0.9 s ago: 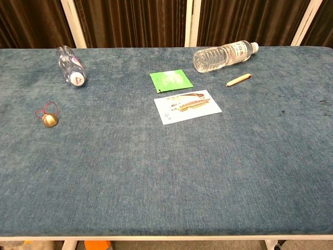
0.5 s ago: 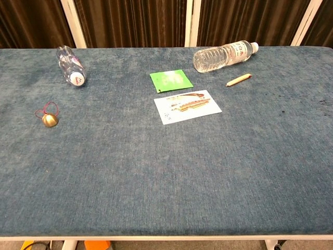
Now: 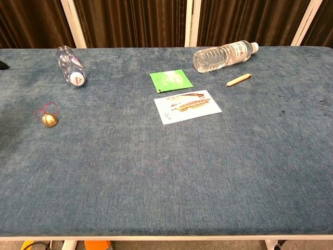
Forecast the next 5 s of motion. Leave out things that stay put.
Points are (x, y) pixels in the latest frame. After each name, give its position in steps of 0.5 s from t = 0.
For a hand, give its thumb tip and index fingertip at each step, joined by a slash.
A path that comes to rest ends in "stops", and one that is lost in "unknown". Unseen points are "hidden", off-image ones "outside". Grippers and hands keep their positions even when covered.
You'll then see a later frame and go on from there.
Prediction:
small brass bell with red string: (49, 119) (49, 119) (49, 119) (49, 119) (49, 119) (50, 119) (50, 118) (50, 118) (51, 118) (48, 112) (34, 93)
left robot hand: (0, 107)/(9, 68) (33, 125)/(49, 89) (40, 125)/(53, 97) (44, 123)/(52, 106) (45, 120)/(49, 110) (48, 118)/(50, 109) (47, 117)/(46, 111) (48, 115)/(46, 110) (49, 114)/(46, 111) (47, 107)/(42, 105) (33, 88)/(28, 85)

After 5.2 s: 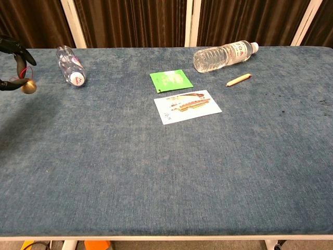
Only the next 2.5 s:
small brass bell with red string: (28, 85) (8, 70) (9, 73) (27, 92) (50, 121) (57, 123)
left robot hand: (28, 80)/(22, 78) (8, 67)/(2, 64) (7, 69)/(1, 66) (26, 87)/(20, 85) (48, 117)/(43, 113) (54, 120)/(49, 117)

